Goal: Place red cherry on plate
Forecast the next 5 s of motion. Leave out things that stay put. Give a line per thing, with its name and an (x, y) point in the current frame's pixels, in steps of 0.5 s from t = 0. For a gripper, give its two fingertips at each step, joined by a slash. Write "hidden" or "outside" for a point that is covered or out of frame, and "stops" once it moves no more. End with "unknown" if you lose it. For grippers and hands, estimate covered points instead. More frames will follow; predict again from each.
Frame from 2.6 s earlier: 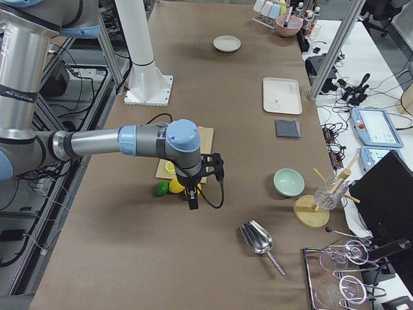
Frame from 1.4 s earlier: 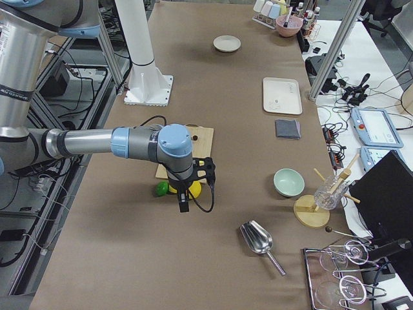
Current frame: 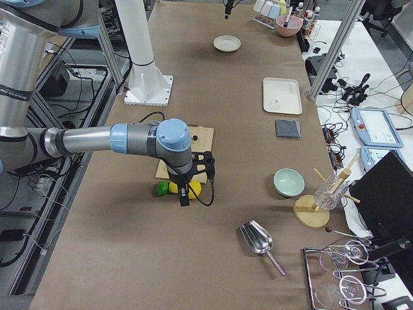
round cream plate: (227, 43) (227, 43) (227, 43) (227, 43) (228, 42) (230, 41) (231, 40) (221, 56) (214, 68) (213, 77) (213, 83)
robot's left gripper: (228, 15)/(225, 20) (226, 27)/(224, 32) (224, 33)/(222, 38) (225, 36)/(223, 39) (224, 38)/(223, 38) (225, 37)/(225, 38) (229, 34)/(229, 35) (221, 48)/(221, 49) (213, 61)/(213, 62) (212, 67)/(212, 67) (213, 74)/(213, 74)

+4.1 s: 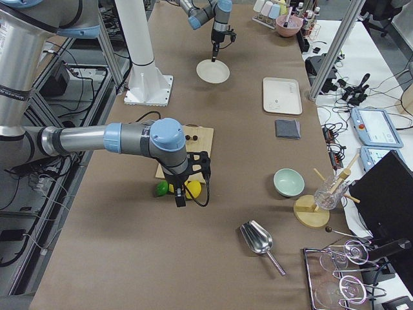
round cream plate: (213, 71) (213, 78) (213, 84) (213, 87) stops
robot's left gripper: (213, 62)/(213, 63) (212, 69)/(212, 69) (213, 76)/(213, 76) (213, 79)/(213, 80) (220, 65)/(220, 69) (234, 35)/(234, 38) (235, 13)/(234, 17) (231, 2)/(231, 6) (225, 2)/(225, 4) stops
robot's right gripper: (181, 180)/(183, 203) (180, 180)/(182, 203) (180, 180)/(182, 203) (180, 180)/(182, 203) (184, 179)/(186, 202) (204, 167)/(207, 189) (215, 160)/(219, 182) (221, 161)/(226, 182) (218, 163)/(222, 183) (213, 149)/(216, 168) (203, 120)/(204, 137)

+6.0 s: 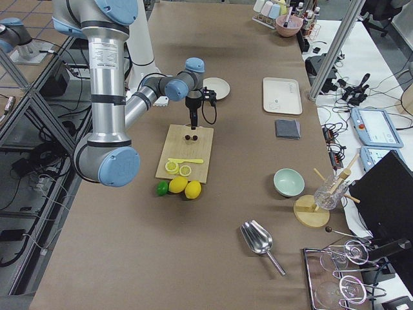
pair of dark red cherries: (192, 138) (192, 138) (192, 138) (191, 136) (196, 126) (205, 110) (215, 93) (220, 82) (219, 77) (220, 75) (221, 73)
robot's left gripper: outside/(222, 2) outside/(223, 1) outside/(223, 0) outside outside outside outside outside outside stops
robot's right gripper: (192, 117)/(193, 129) (192, 122)/(194, 133) (190, 134)/(191, 145) (188, 133)/(189, 141) (188, 129)/(188, 132) (196, 110)/(196, 113) (212, 87)/(213, 90) (219, 74)/(220, 77) (218, 73)/(218, 76) (215, 69)/(215, 71) (220, 69)/(220, 71)

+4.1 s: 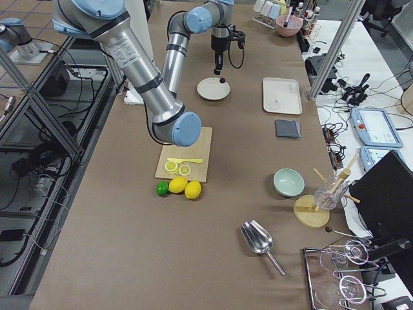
pair of dark red cherries: (219, 76) (221, 74) (221, 73) (221, 74) (220, 74) (219, 78) (218, 87) (214, 88) (211, 89) stops
robot's right gripper: (217, 72)/(217, 75) (216, 69)/(216, 72) (221, 69)/(221, 71) (223, 72)/(224, 73) (219, 69)/(219, 71) (217, 79)/(218, 81) (216, 84)/(216, 86) (212, 84)/(212, 86) (209, 85)/(210, 89) (210, 71)/(213, 79) (214, 85)/(218, 95)

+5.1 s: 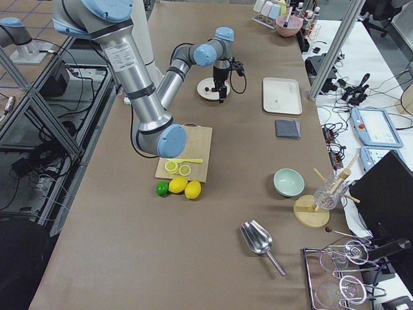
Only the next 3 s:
robot's left gripper: outside outside/(245, 3) outside/(246, 2) outside outside outside outside
robot's right gripper: (216, 92)/(220, 102) (230, 124)/(236, 137) (236, 162)/(243, 178) (227, 188)/(236, 208) (218, 199)/(226, 221) (214, 203)/(222, 226) (213, 204)/(222, 227)

